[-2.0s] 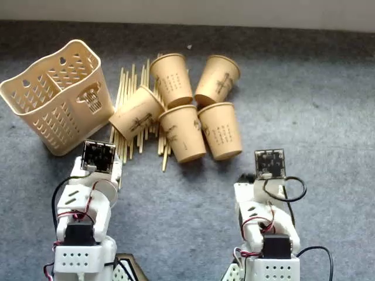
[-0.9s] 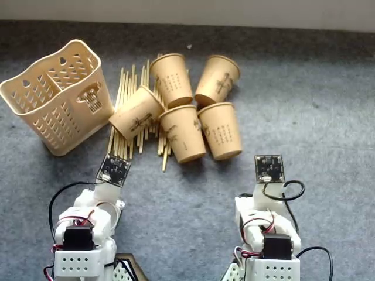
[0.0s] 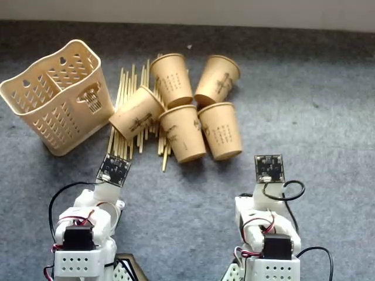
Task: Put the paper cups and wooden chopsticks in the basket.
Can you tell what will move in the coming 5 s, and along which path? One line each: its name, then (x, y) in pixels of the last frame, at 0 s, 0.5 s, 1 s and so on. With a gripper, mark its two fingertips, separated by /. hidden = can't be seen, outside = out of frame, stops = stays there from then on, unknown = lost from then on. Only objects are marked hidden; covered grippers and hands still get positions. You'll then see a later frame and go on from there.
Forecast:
right gripper: (251, 197)/(258, 197) (251, 197)/(258, 197) (262, 172)/(269, 172) (265, 165)/(272, 165) (256, 184)/(264, 185) (251, 196)/(258, 197) stops

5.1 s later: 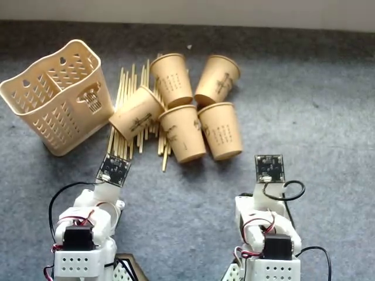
left gripper: (105, 200)/(112, 203) (105, 200)/(112, 203) (105, 200)/(112, 203) (105, 196)/(112, 199) (101, 187)/(107, 189) (80, 165)/(88, 168) (57, 135)/(64, 140) (23, 94)/(27, 106) (3, 88)/(7, 100) (3, 88)/(7, 100) (2, 82)/(6, 97)
right gripper: (251, 196)/(258, 197) (251, 196)/(258, 197) (251, 196)/(258, 197) (251, 190)/(258, 190) (252, 181)/(259, 180) (257, 173)/(264, 172) (260, 164)/(268, 162) (256, 165)/(263, 163) (254, 170)/(261, 169) (254, 170)/(261, 169) (265, 147)/(273, 146)

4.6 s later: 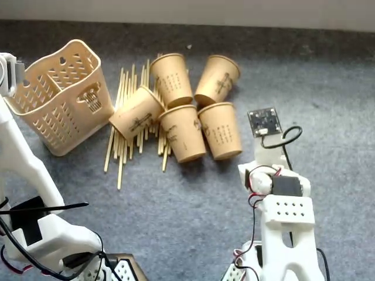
beige plastic basket: (60, 98) (60, 98) (60, 99) (60, 99) (62, 106) (57, 120) (51, 132) (49, 139) stops
left gripper: (3, 88)/(7, 100) (1, 81)/(6, 97) (4, 86)/(13, 101) (8, 96)/(22, 107) (14, 104)/(25, 110) (8, 112)/(16, 113) (2, 121)/(8, 122) (0, 134)/(3, 135) outside outside outside
right gripper: (254, 170)/(261, 169) (267, 141)/(276, 140) (267, 129)/(275, 128) (262, 122)/(271, 121) (255, 136)/(263, 134) (251, 154)/(259, 152) (249, 156)/(257, 154) (243, 155)/(251, 153) (241, 154)/(249, 152) (240, 153)/(249, 151) (239, 148)/(250, 145)

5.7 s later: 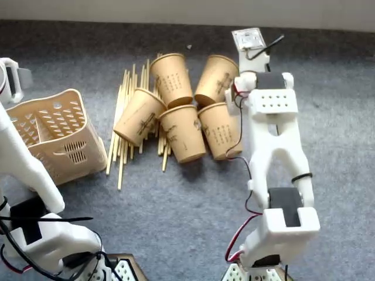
beige plastic basket: (49, 140) (49, 140) (49, 140) (49, 140) (49, 140) (49, 140) (49, 140) (49, 140) (47, 135) (45, 125) (46, 133)
brown paper cup: (220, 131) (220, 131) (220, 131) (222, 138) (208, 137) (177, 102) (136, 77) (86, 77) (48, 70) (66, 65) (73, 81)
brown paper cup: (182, 133) (182, 133) (182, 133) (178, 135) (144, 152) (131, 159) (127, 160) stops
brown paper cup: (139, 117) (139, 117) (139, 117) (139, 116) (119, 104) (80, 96) (56, 92) (61, 92) (64, 93) stops
right gripper: (233, 115)/(250, 111) (226, 107)/(246, 105) (215, 108)/(233, 108) (214, 113)/(229, 114) (218, 112)/(225, 114) (195, 87)/(203, 88) (158, 67)/(166, 67) (108, 62)/(115, 60) (71, 53)/(78, 49) (92, 64)/(99, 61) (99, 82)/(105, 79)

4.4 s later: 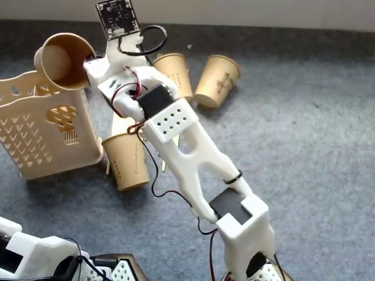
beige plastic basket: (45, 124) (46, 132) (47, 136) stops
brown paper cup: (64, 62) (73, 77) (71, 94) (57, 111) (63, 118) (64, 110) (58, 104) stops
left gripper: outside outside outside outside outside outside outside outside outside (23, 97)/(33, 100) (29, 107)/(39, 109)
right gripper: (90, 60)/(97, 57) (100, 78)/(106, 76) (96, 99)/(103, 95) (86, 116)/(93, 112) (88, 119)/(95, 115) (87, 109)/(94, 105) (83, 92)/(96, 86) (163, 68)/(182, 65) (223, 101)/(241, 100) (263, 142)/(278, 143) (262, 153)/(276, 153)

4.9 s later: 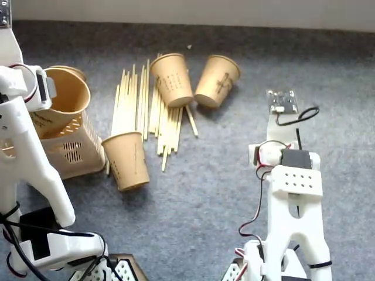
beige plastic basket: (47, 138) (47, 138) (47, 138) (46, 137) (45, 136) (34, 130) (56, 102) (115, 113) (180, 133) (197, 140) (214, 146)
brown paper cup: (57, 104) (57, 112) (57, 120) (56, 120) (54, 118) (50, 117) (83, 99) (146, 117) (212, 146) (226, 145) (239, 144)
left gripper: (31, 106)/(40, 108) (21, 113)/(34, 114) (11, 119)/(27, 120) (5, 127)/(17, 128) (1, 134)/(6, 136) outside (11, 97)/(19, 98) (60, 107)/(68, 108) (121, 118)/(129, 121) (143, 123)/(150, 126) (165, 128)/(172, 130)
right gripper: (262, 153)/(276, 153) (261, 153)/(275, 153) (260, 153)/(274, 153) (259, 154)/(273, 154) (259, 155)/(273, 155) (258, 161)/(271, 161) (273, 161)/(284, 161) (299, 168)/(307, 170) (327, 177)/(332, 181) stops

